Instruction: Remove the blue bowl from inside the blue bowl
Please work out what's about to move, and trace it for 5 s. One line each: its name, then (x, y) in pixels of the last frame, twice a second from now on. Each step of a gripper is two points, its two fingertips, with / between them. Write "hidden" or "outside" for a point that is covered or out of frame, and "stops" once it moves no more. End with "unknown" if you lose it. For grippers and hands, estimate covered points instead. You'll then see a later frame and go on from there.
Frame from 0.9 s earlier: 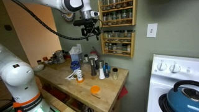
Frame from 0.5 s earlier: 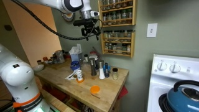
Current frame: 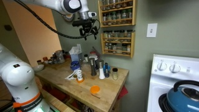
gripper: (95, 39)/(86, 40) (83, 42)/(75, 44) (82, 43)/(73, 45) (75, 50)/(67, 52) (70, 55)/(62, 56) (71, 55)/(64, 55) (72, 57)/(65, 57) (72, 57)/(65, 57) (72, 58)/(65, 58) (73, 61)/(66, 62) (73, 62)/(67, 62)

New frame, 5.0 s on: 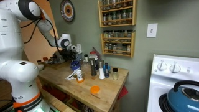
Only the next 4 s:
blue bowl: (75, 65) (75, 65) (75, 64) (75, 61) (74, 60) (76, 62) (79, 64) (82, 67) (84, 68)
gripper: (73, 62)/(67, 62) (73, 64)/(69, 64) (72, 63)/(71, 63) (71, 60)/(71, 60) (70, 60)/(70, 60) (69, 60)/(69, 60) (75, 63)/(75, 63) (81, 65)/(81, 65) (81, 64)/(78, 64)

